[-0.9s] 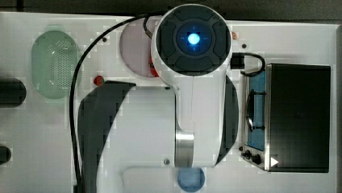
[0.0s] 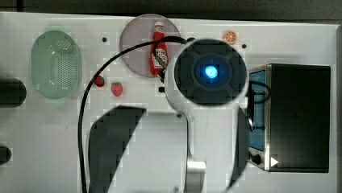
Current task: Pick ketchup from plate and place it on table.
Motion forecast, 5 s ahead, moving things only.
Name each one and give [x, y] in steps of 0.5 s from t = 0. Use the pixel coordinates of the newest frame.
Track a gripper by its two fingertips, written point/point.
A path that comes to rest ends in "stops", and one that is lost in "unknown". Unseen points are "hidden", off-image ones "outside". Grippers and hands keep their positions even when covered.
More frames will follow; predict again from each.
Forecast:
red ketchup bottle: [159, 51] hidden hidden hidden hidden hidden hidden hidden hidden [183, 41] [186, 64]
gripper: [198, 109]/[171, 83] [179, 94]/[156, 77] [176, 80]/[152, 70] [179, 56]/[155, 53] [170, 57]/[148, 55] [169, 60]/[148, 60] [166, 54]/[150, 53] [164, 52]/[149, 51] [166, 52]/[149, 50] [187, 34]/[165, 29] [200, 80]/[180, 75]

